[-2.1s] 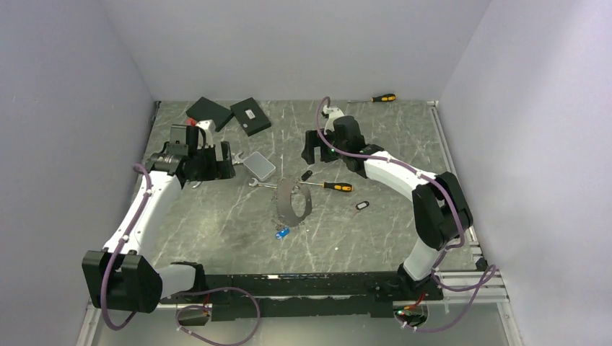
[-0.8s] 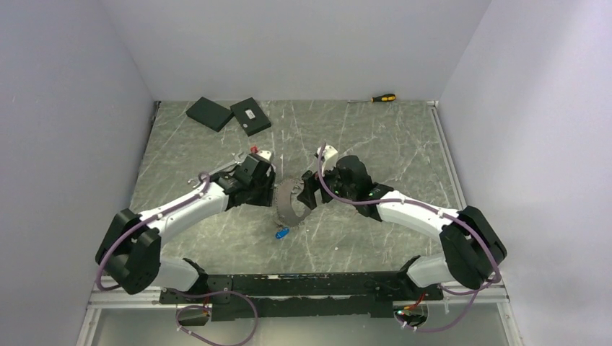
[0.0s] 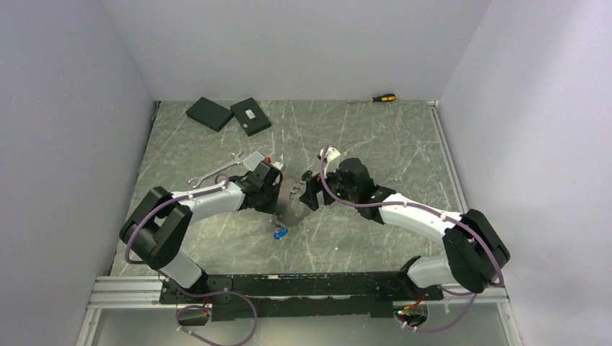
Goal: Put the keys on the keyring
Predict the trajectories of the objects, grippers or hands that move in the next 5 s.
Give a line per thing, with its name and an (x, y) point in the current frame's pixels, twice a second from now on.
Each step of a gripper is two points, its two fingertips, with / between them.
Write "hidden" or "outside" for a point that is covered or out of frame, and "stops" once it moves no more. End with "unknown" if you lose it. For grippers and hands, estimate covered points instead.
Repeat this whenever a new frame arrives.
large grey metal keyring: (294, 202) (294, 202) (294, 200) (296, 198) (298, 199) (300, 200) (301, 200) (302, 200) (300, 200) (295, 205) (292, 216)
key with blue tag: (280, 232) (280, 232) (281, 228) (285, 227) (290, 224) (295, 222) hidden hidden hidden hidden (305, 205)
key with black fob: (306, 176) (306, 176) (304, 177) (303, 177) (302, 178) (299, 179) (296, 181) (296, 181) (290, 187) (277, 220) (280, 243)
robot's left gripper: (273, 210)/(275, 210) (274, 211)/(274, 211) (275, 204)/(275, 204) (279, 201)/(279, 201) (285, 199)/(285, 199) (291, 193)/(291, 193) (294, 194)/(294, 194) (294, 194)/(294, 194) (292, 191)/(292, 191) (272, 186)/(281, 183) (275, 190)/(285, 203)
robot's right gripper: (300, 198)/(318, 186) (300, 198)/(318, 186) (299, 202)/(316, 188) (300, 213)/(311, 194) (296, 223)/(304, 197) (291, 220)/(299, 200) (290, 209)/(296, 198) (290, 202)/(293, 196) (293, 199)/(293, 198) (299, 188)/(300, 188) (296, 209)/(296, 209)

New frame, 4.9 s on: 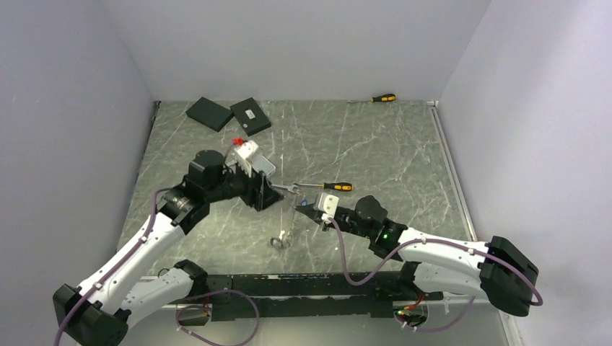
large grey metal keyring: (291, 215) (304, 225) (300, 235) (294, 228) (295, 228) (297, 227) (300, 218) (303, 210) (305, 209) (303, 217) (301, 225)
key with blue tag: (304, 204) (308, 214) (302, 216) (304, 215) hidden (303, 217) (300, 211) (298, 205) (298, 204) (305, 211) (312, 218)
key with black fob: (276, 243) (305, 246) (303, 268) (285, 246) (292, 262) (295, 258) (308, 247) (321, 236) (322, 235) (309, 244) (297, 253)
robot's left gripper: (272, 184)/(283, 196) (292, 215)/(293, 225) (293, 217)/(293, 229) (293, 219)/(293, 226) (294, 223)/(294, 223) (294, 222)/(294, 222) (299, 222)/(299, 222) (305, 220)/(305, 220) (303, 212)/(303, 221) (301, 207)/(301, 210) (298, 206)/(299, 215)
robot's right gripper: (296, 208)/(296, 207) (292, 217)/(293, 217) (295, 222)/(295, 222) (294, 223)/(294, 222) (293, 223)/(293, 219) (298, 225)/(300, 208) (299, 223)/(300, 217) (300, 219)/(301, 217) stops

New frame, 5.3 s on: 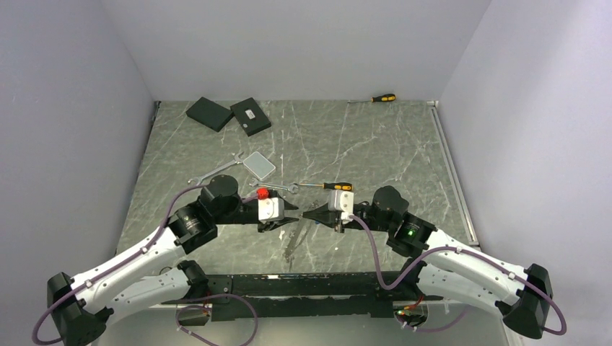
large grey metal keyring: (300, 230) (302, 228) (302, 227) (303, 227) (305, 222) (303, 213) (299, 203) (306, 209) (302, 205) stops
key with black fob: (289, 259) (296, 257) (297, 252) (292, 248) (301, 248) (307, 242) (309, 228) (316, 234) (312, 236) (313, 237) (317, 232)
robot's left gripper: (298, 209)/(299, 219) (301, 211)/(302, 217) (302, 213)/(302, 217) (304, 217)/(304, 217) (303, 213)/(303, 213) (305, 202)/(305, 202) (304, 201)/(304, 201) (304, 201)/(304, 201) (304, 202)/(304, 202) (301, 201)/(302, 204) (301, 202)/(303, 209)
robot's right gripper: (303, 214)/(303, 214) (303, 215)/(303, 214) (303, 215)/(303, 215) (302, 220)/(304, 207) (311, 217)/(317, 195) (308, 216)/(311, 203) (308, 208)/(312, 198) (307, 204)/(309, 197) (305, 201)/(307, 198) stops

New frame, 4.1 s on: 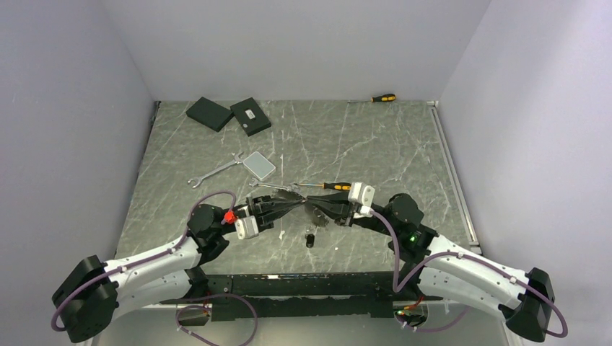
key with black fob: (310, 240) (314, 235) (318, 231) (320, 227) (320, 227) (320, 228) (318, 231) (307, 233) (308, 230) (310, 227) (312, 224)

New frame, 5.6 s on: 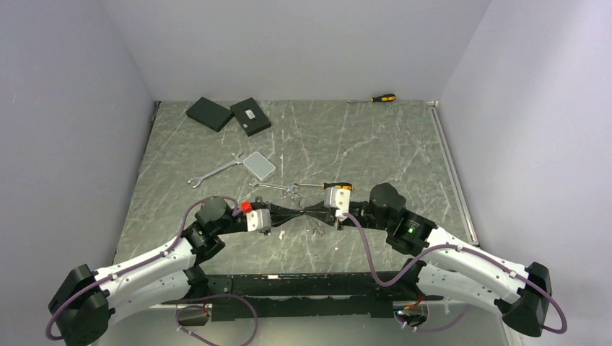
large grey metal keyring: (307, 213) (307, 213) (311, 220) (322, 224) (337, 235) (336, 244) (338, 248) stops
key with black fob: (318, 231) (319, 235) (320, 243) (330, 240) hidden (349, 268) stops
robot's left gripper: (304, 213)/(304, 213) (303, 213)/(303, 213) (291, 195)/(298, 229) (288, 178)/(304, 205) (298, 143)/(309, 154) (326, 168)/(327, 184) (352, 199)/(347, 211) (354, 199)/(351, 206) (357, 201)/(354, 208) (359, 205)/(355, 212) (359, 208)/(356, 214)
robot's right gripper: (303, 212)/(304, 210) (303, 211)/(303, 211) (305, 217)/(305, 216) (316, 213)/(317, 212) (327, 223)/(327, 222) (332, 238)/(332, 238) (335, 243)/(335, 243) (338, 243)/(338, 242) stops

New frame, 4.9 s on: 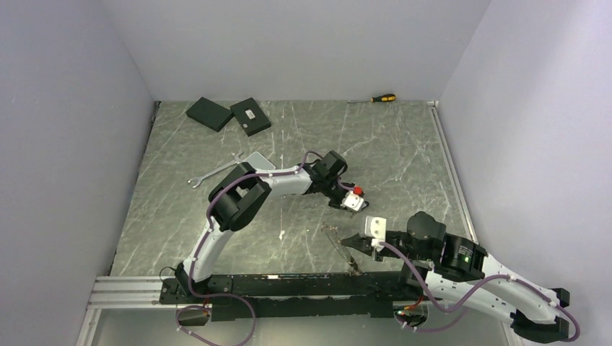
large grey metal keyring: (340, 248) (340, 247) (340, 247) (340, 247) (340, 247) (340, 247) (335, 239) (321, 232) (313, 231) (310, 230) (298, 238)
key with black fob: (354, 267) (354, 268) (354, 268) (354, 269) (354, 269) (354, 268) (347, 268) (340, 262) (332, 256) (329, 254) (294, 266)
key with black and white tag: (361, 205) (361, 205) (361, 205) (361, 205) (360, 205) (357, 205) hidden hidden (284, 212) (281, 222) (288, 226)
robot's left gripper: (359, 207)/(355, 213) (360, 208)/(357, 213) (362, 206)/(359, 212) (362, 208)/(359, 213) (363, 209)/(363, 210) (363, 207)/(363, 207) (337, 182)/(337, 182) (309, 180)/(309, 180) (288, 202)/(288, 202) (280, 217)/(280, 217) (291, 224)/(291, 224)
robot's right gripper: (341, 241)/(341, 241) (342, 242)/(342, 241) (342, 242)/(342, 241) (342, 242)/(342, 241) (342, 242)/(342, 241) (342, 242)/(342, 241) (334, 238)/(334, 237) (320, 232)/(320, 232) (307, 227)/(307, 227) stops

